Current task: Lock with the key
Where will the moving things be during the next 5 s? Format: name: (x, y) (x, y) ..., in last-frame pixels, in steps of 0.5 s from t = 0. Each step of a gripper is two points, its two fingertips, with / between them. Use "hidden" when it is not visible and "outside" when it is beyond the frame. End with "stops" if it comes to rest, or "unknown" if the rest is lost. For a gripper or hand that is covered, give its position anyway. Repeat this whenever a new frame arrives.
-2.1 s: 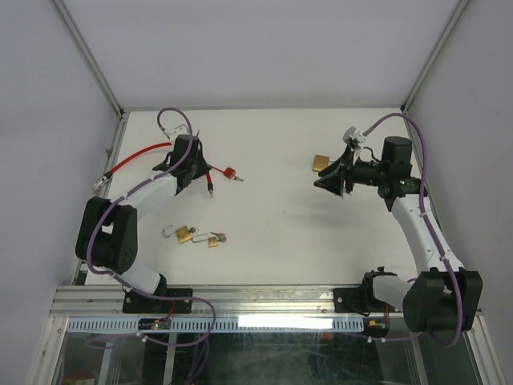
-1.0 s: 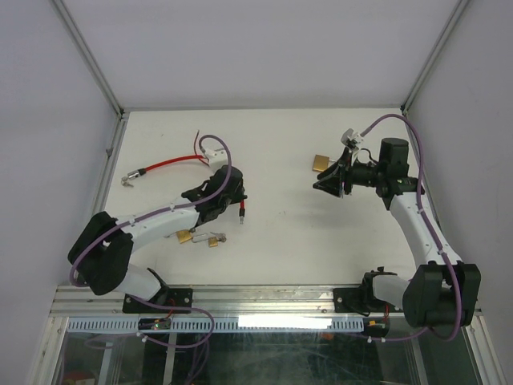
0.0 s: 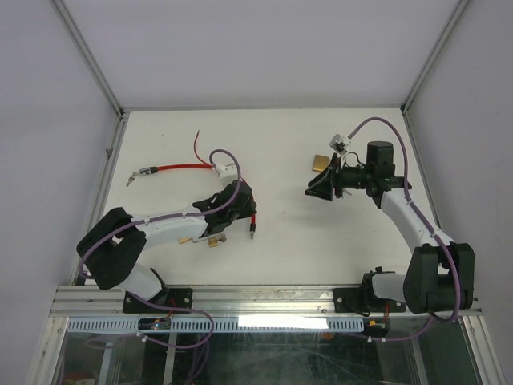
thick red cable lock: (203, 187) (208, 188) (211, 189) (214, 189) (214, 189) (214, 189) (215, 189) (215, 189) (216, 188) (216, 186) (216, 184)
silver cable-lock key: (131, 179) (134, 178) (136, 178) (137, 177) (137, 177) stops
robot's left gripper: (253, 205)/(255, 204) (258, 207)/(259, 206) (261, 206)/(262, 206) (262, 206)/(263, 205) (262, 206)/(263, 206) (262, 206)/(263, 206) (262, 206)/(264, 206) (262, 205)/(264, 205) (263, 205)/(264, 204) (262, 201)/(263, 201) (262, 197)/(263, 197)
robot's right gripper: (305, 191)/(308, 184) (297, 197)/(299, 191) (292, 199)/(294, 193) (290, 199)/(292, 193) (287, 201)/(289, 196) (283, 203)/(285, 198) (279, 199)/(281, 195) (275, 198)/(278, 195) (271, 199)/(274, 197) (268, 206)/(270, 203) (261, 214)/(263, 212)

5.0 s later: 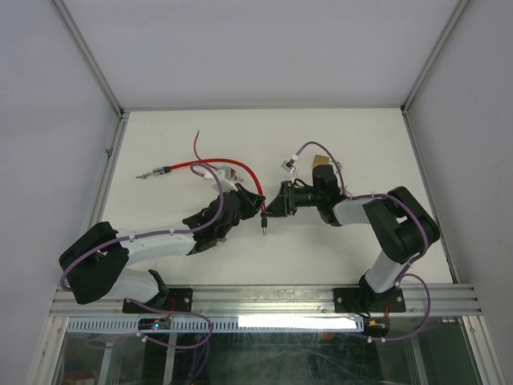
thick red cable lock: (216, 184) (217, 182) (220, 177) (230, 169) (235, 168) (247, 169) (250, 169) (252, 169) (253, 168) (253, 167) (253, 159)
silver cable-lock key: (141, 176) (141, 176) (142, 176) (155, 178) hidden hidden hidden hidden hidden (192, 195) (212, 193)
robot's left gripper: (262, 197)/(263, 197) (264, 195)/(265, 195) (248, 192)/(264, 188) (220, 190)/(243, 191) (194, 179)/(221, 181) (197, 186)/(224, 193) (195, 185)/(218, 191) (193, 178)/(212, 183) (200, 170)/(215, 176) (207, 166)/(214, 170) (210, 162)/(213, 163)
robot's right gripper: (260, 214)/(263, 212) (260, 215)/(260, 215) (266, 207)/(266, 207) (277, 201)/(277, 201) (287, 196)/(287, 195) (302, 190)/(302, 188) stops

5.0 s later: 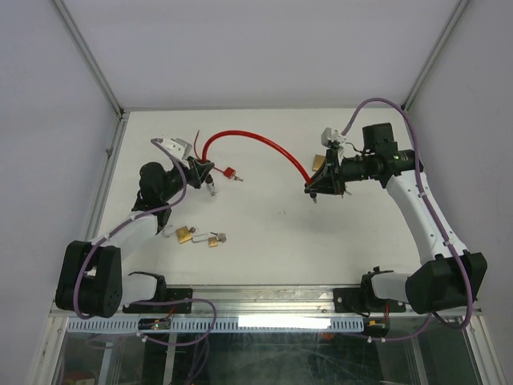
thick red cable lock: (253, 158) (256, 160) (258, 164) (261, 168) (263, 170) (262, 171) (260, 173) (259, 175) (259, 179) (256, 184) (251, 193)
silver cable-lock key: (213, 193) (243, 212) (267, 220) (282, 218) (290, 220) (289, 221) (288, 223) (288, 225) (288, 227) (287, 230) (281, 235)
robot's left gripper: (211, 162)/(214, 163) (237, 177)/(239, 179) (251, 180)/(253, 181) (263, 182)/(264, 182) (268, 183)/(269, 183) (268, 185)/(269, 184) (264, 186)/(265, 185) (266, 188)/(266, 187) (267, 189)/(268, 188) (264, 198)/(264, 197) (255, 207)/(256, 206)
robot's right gripper: (305, 188)/(305, 187) (294, 192)/(294, 190) (285, 190)/(285, 189) (281, 191)/(281, 190) (280, 192)/(280, 190) (280, 191)/(280, 189) (279, 195)/(279, 193) (279, 196)/(279, 195) (278, 196)/(279, 195) (273, 206)/(273, 205) (271, 215)/(271, 214)

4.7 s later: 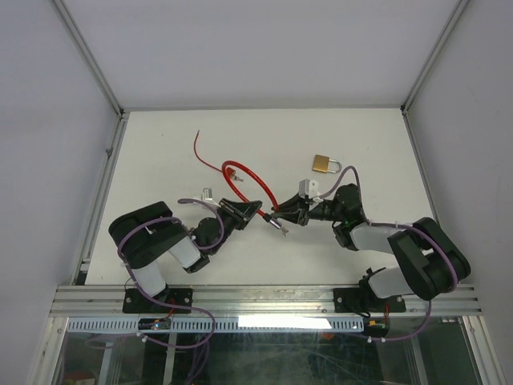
thick red cable lock: (252, 191) (250, 194) (249, 196) (249, 196) (248, 197) (248, 197) (248, 198) (248, 201) (248, 206) (245, 208) (242, 208)
silver cable-lock key: (285, 232) (279, 238) (275, 242) (275, 242) (276, 242) (276, 242) (276, 242) (275, 244) (276, 246) (277, 245) (279, 242)
robot's left gripper: (260, 203)/(261, 201) (254, 210)/(255, 208) (253, 214)/(255, 213) (253, 215)/(255, 214) (254, 215)/(255, 214) (254, 215)/(255, 214) (254, 216)/(255, 215) (252, 218)/(254, 217) (252, 220)/(254, 219) (250, 221)/(253, 219) (247, 224)/(255, 221)
robot's right gripper: (271, 210)/(271, 208) (270, 218)/(270, 216) (268, 216)/(268, 214) (265, 216)/(265, 215) (261, 217)/(262, 216) (261, 217)/(262, 216) (261, 220)/(261, 219) (261, 224)/(262, 223) stops

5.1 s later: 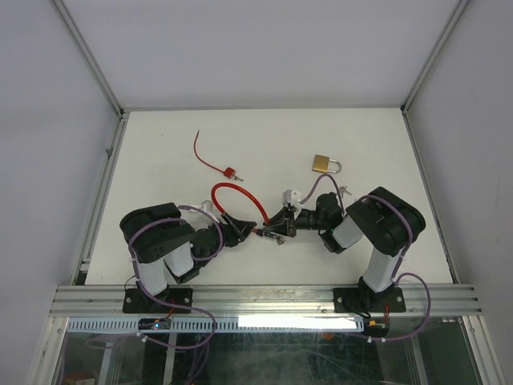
robot's left gripper: (247, 226)/(255, 222) (246, 223)/(253, 222) (246, 220)/(257, 228) (249, 215)/(263, 228) (253, 210)/(266, 217) (261, 207)/(270, 210) (268, 207)/(270, 208) (265, 210)/(268, 211) stops
robot's right gripper: (263, 225)/(263, 224) (264, 223)/(264, 222) (264, 223)/(264, 222) (264, 223)/(264, 222) (264, 223)/(264, 221) (264, 223)/(264, 221) (263, 223)/(263, 222) (264, 231)/(265, 222) (275, 226)/(275, 213) (289, 228)/(286, 214) (295, 240)/(291, 227)

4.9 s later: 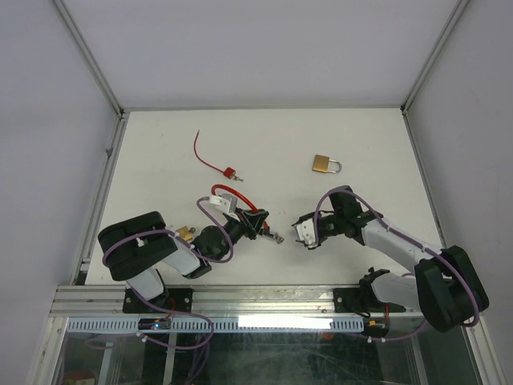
robot's right gripper: (295, 239)/(291, 226) (292, 242)/(287, 230) (288, 244)/(284, 235) (279, 244)/(275, 235) (279, 241)/(278, 237) (279, 240)/(278, 238) (279, 241)/(278, 238) (281, 245)/(279, 235) (277, 245)/(275, 236) (276, 243)/(276, 238) (275, 241)/(274, 237)

